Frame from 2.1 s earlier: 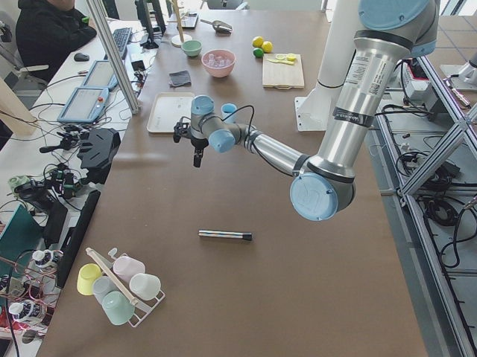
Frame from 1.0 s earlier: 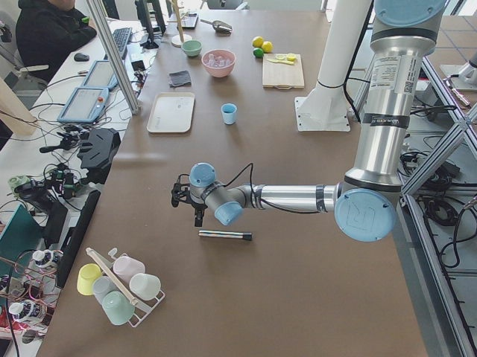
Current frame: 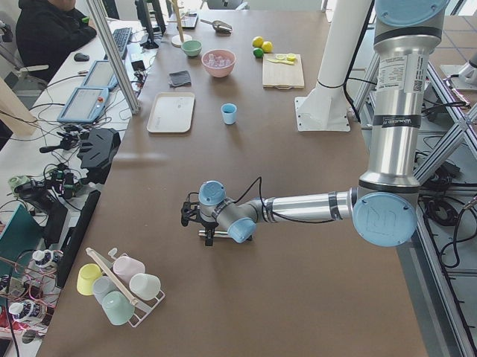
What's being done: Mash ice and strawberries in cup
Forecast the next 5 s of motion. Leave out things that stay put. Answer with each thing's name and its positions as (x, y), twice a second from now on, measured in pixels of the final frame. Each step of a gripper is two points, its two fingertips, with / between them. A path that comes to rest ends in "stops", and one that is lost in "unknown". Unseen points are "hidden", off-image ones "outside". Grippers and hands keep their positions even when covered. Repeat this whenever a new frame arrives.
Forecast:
steel muddler with black tip: (225, 235) (225, 233) (225, 232) (217, 217) (188, 165) (172, 124) (179, 101) (197, 97) (215, 94) stops
robot's left gripper: (209, 241)/(211, 221) (207, 243)/(209, 225) (207, 235)/(207, 229) (204, 225)/(205, 219) (170, 177)/(172, 171) (150, 114)/(151, 108) (173, 86)/(175, 82) (201, 78)/(201, 74) (210, 87)/(210, 83) (212, 89)/(213, 86) (206, 82)/(207, 78)
robot's right gripper: (225, 5)/(223, 1) (227, 4)/(225, 0) (227, 4)/(225, 0) (227, 5)/(226, 0) (227, 5)/(226, 1) (228, 8)/(227, 4) (232, 11)/(230, 8) stops

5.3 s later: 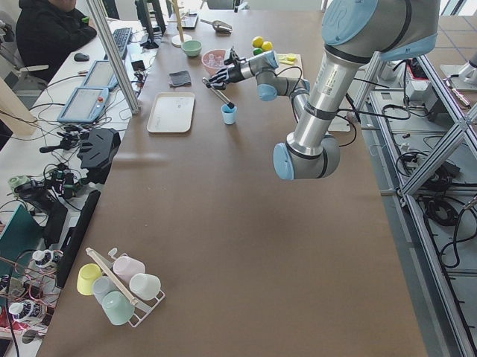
steel muddler with black tip: (218, 93) (220, 100) (205, 87) (193, 84) (197, 110) (216, 156) (231, 192) (235, 203) (236, 212) (235, 215) (236, 216)
robot's left gripper: (207, 88)/(208, 84) (209, 95)/(210, 91) (197, 75)/(198, 71) (170, 88)/(172, 83) (179, 133)/(179, 127) (196, 171)/(196, 165) (213, 201)/(212, 195) (219, 214)/(218, 208) (217, 221)/(217, 215) (217, 217)/(218, 211) (213, 216)/(215, 200)

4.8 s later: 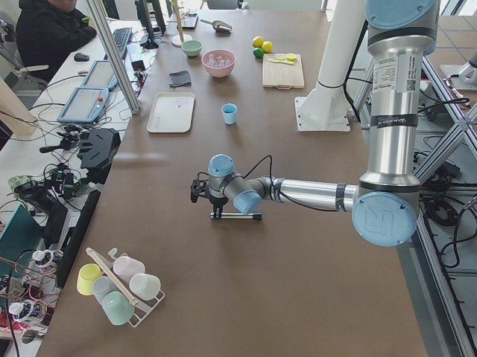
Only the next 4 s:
robot's left gripper: (217, 217)/(218, 209) (205, 215)/(206, 194) (186, 231)/(187, 208) (160, 213)/(163, 190) (184, 245)/(186, 218) (194, 252)/(195, 225) (193, 254)/(196, 226) (190, 254)/(193, 227) (193, 249)/(197, 222)
robot's right gripper: (240, 7)/(239, 4) (240, 7)/(239, 4) (240, 7)/(238, 4) (240, 7)/(239, 4) (241, 8)/(240, 5) (239, 7)/(238, 4) (228, 1)/outside outside outside

